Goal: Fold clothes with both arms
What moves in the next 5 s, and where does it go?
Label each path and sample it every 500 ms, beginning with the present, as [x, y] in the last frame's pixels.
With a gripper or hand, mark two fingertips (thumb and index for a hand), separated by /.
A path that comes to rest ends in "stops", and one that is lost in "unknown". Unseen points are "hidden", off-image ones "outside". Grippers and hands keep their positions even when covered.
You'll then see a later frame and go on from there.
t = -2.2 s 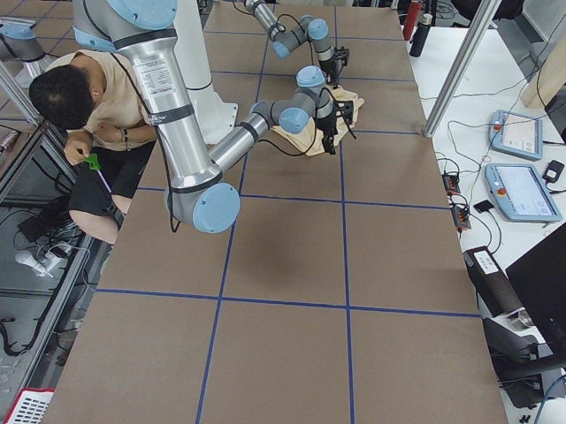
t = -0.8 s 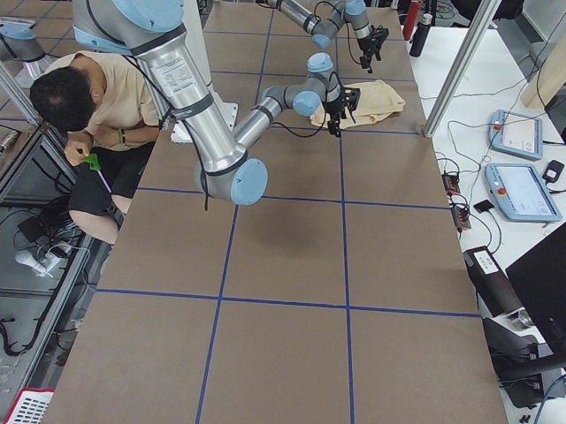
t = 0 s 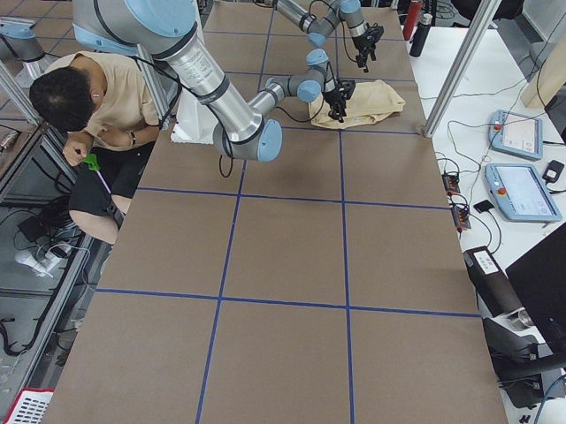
pale yellow shirt: [357, 104] [357, 104] [357, 104] [354, 107] [350, 109] [341, 116] [333, 123] [326, 129] stops
hand on the right: [101, 126]/[95, 134] [98, 126]/[92, 134] [95, 126]/[89, 133] [93, 126]/[86, 132] [91, 125]/[83, 130] [91, 125]/[83, 130] [91, 125]/[83, 131] [91, 127]/[83, 134] [92, 135]/[84, 145] [93, 143]/[85, 155] [93, 147]/[85, 161]
robot's right gripper: [344, 117]/[341, 123] [343, 122]/[341, 128] [343, 125]/[341, 130] [341, 125]/[341, 125] [331, 126]/[331, 126] [304, 139]/[304, 139] [299, 143]/[297, 147] [310, 130]/[306, 143] [305, 130]/[303, 143] [296, 130]/[294, 142] [294, 133]/[293, 144]

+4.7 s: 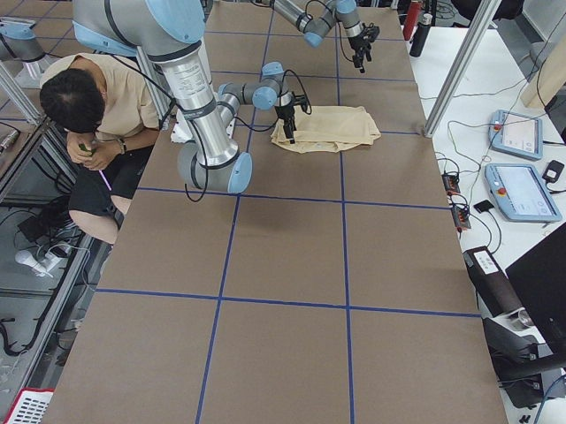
robot's left gripper: [369, 63]/[362, 74] [368, 64]/[362, 75] [367, 66]/[360, 77] [366, 67]/[360, 77] [366, 67]/[359, 77] [364, 68]/[357, 79] [362, 69]/[356, 80] [361, 71]/[354, 81] [360, 72]/[354, 82] [360, 72]/[353, 82] [353, 75]/[348, 84]
robot's right gripper: [294, 132]/[293, 144] [296, 136]/[296, 147] [296, 150]/[296, 161] [293, 149]/[293, 160] [312, 127]/[312, 140] [324, 131]/[325, 140] [326, 134]/[326, 139] [326, 136]/[326, 139] [326, 146]/[326, 146] [329, 148]/[330, 153] [328, 132]/[329, 147]

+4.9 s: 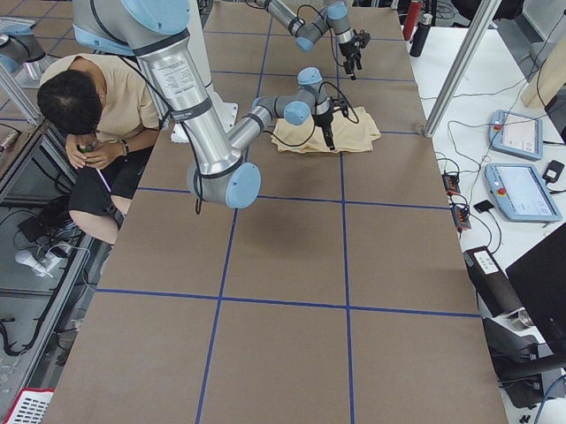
hand on the left: [85, 148]/[86, 159] [84, 149]/[84, 160] [84, 149]/[85, 160] [86, 148]/[87, 159] [86, 148]/[87, 158] [86, 147]/[88, 158] [86, 147]/[87, 158] [82, 149]/[84, 160] [78, 152]/[81, 162] [76, 152]/[80, 163] [72, 153]/[76, 162]
hand on the right: [94, 148]/[82, 156] [95, 151]/[85, 162] [95, 151]/[85, 161] [94, 148]/[83, 156] [94, 148]/[83, 157] [94, 149]/[84, 158] [93, 149]/[83, 159] [90, 149]/[81, 159] [86, 148]/[78, 160] stops
robot's left gripper: [357, 73]/[352, 82] [328, 83]/[325, 89] [297, 96]/[295, 102] [287, 103]/[285, 108] [283, 108]/[282, 111] stops
robot's right gripper: [330, 135]/[331, 149] [318, 133]/[318, 150] [307, 143]/[305, 163] [305, 144]/[302, 164] [305, 144]/[302, 163] [305, 143]/[302, 163] [305, 143]/[302, 163] [305, 143]/[302, 163] [302, 140]/[297, 159] [291, 123]/[282, 139] [282, 124]/[271, 136]

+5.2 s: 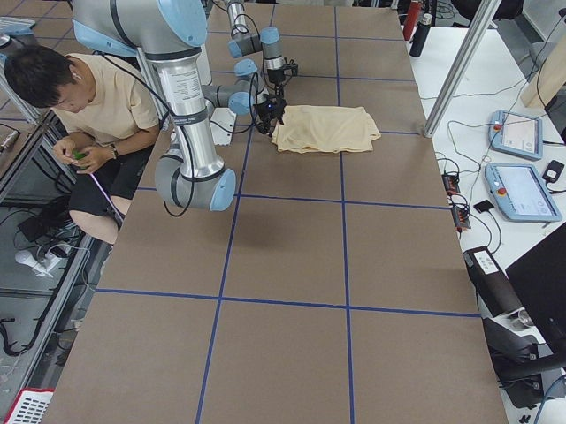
pale yellow shirt: [325, 129] [325, 129] [325, 129] [325, 129] [320, 126] [314, 124] [307, 123] [296, 126] [291, 127] [294, 127] [298, 128]
hand on the left: [71, 153]/[74, 162] [75, 147]/[73, 159] [80, 147]/[78, 158] [84, 146]/[82, 156] [88, 146]/[87, 156] [93, 146]/[91, 156] [95, 147]/[93, 157] [94, 147]/[93, 157] [92, 150]/[90, 160] [89, 156]/[87, 166] [87, 159]/[85, 170]
hand on the right: [81, 150]/[73, 163] [86, 150]/[75, 162] [89, 149]/[79, 162] [92, 148]/[83, 161] [95, 149]/[86, 162] [97, 150]/[90, 163] [99, 150]/[92, 164] [98, 151]/[91, 164] [97, 148]/[91, 160] [97, 141]/[92, 149] [97, 138]/[92, 144]
robot's left gripper: [282, 109]/[282, 109] [282, 109]/[282, 109] [282, 109]/[282, 109] [282, 109]/[282, 109] [282, 109]/[282, 109] [280, 104]/[280, 104] [263, 81]/[263, 81] [256, 78]/[256, 78] [278, 91]/[278, 91] [297, 95]/[297, 95] [310, 100]/[310, 100]
robot's right gripper: [281, 127]/[271, 138] [282, 131]/[272, 141] [282, 134]/[273, 143] [282, 136]/[275, 143] [280, 137]/[279, 138] [282, 130]/[281, 131] [259, 106]/[258, 107] [256, 105]/[255, 106] [291, 117]/[290, 118] [309, 120]/[308, 121] [317, 124]/[317, 125]

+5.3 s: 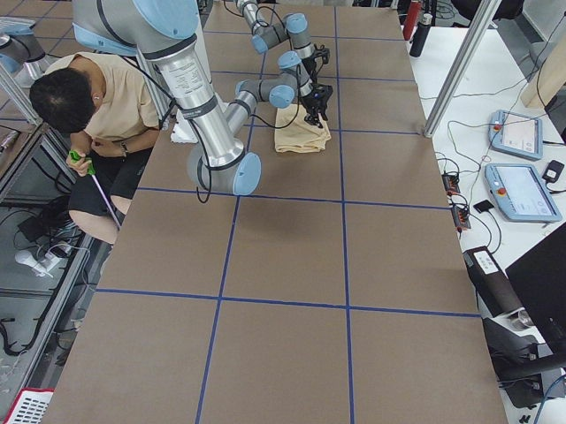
hand on the right: [96, 139]/[91, 145] [97, 140]/[92, 146] [106, 144]/[99, 151] [105, 145]/[98, 151] [102, 144]/[95, 150] [100, 144]/[93, 148] [104, 144]/[97, 149] [108, 144]/[101, 150] [109, 148]/[102, 155] stops
robot's left gripper: [316, 95]/[315, 98] [323, 82]/[317, 91] [324, 80]/[318, 90] [324, 80]/[318, 90] [323, 77]/[317, 86] [322, 47]/[314, 56] [332, 5]/[323, 15] outside outside outside outside/[304, 1]
robot's right gripper: [324, 122]/[321, 128] [321, 111]/[312, 126] [313, 123]/[307, 136] [331, 127]/[329, 139] [348, 130]/[347, 143] [346, 156]/[350, 173] [328, 205]/[335, 228] [276, 265]/[277, 295] [266, 271]/[266, 303] [275, 255]/[276, 284] [267, 259]/[266, 287]

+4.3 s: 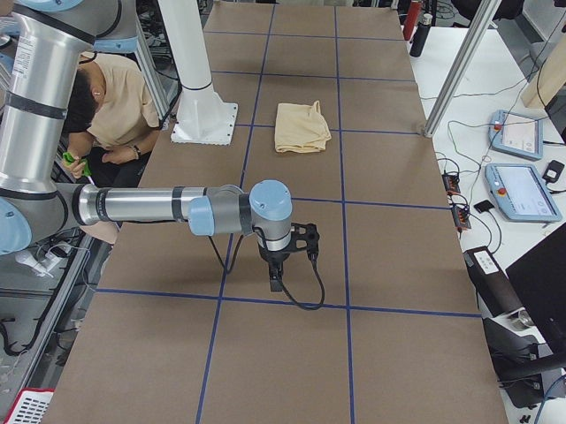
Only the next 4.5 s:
hand on the right: [109, 151]/[102, 160] [107, 149]/[100, 157] [106, 147]/[99, 153] [105, 146]/[98, 152] [104, 148]/[98, 155] [104, 150]/[97, 158] [101, 157]/[95, 166] [96, 158]/[90, 167] [92, 123]/[83, 132] [89, 99]/[78, 108]
robot's right gripper: [276, 258]/[277, 287] [269, 257]/[268, 286] [267, 260]/[265, 289] [270, 258]/[269, 287] stops

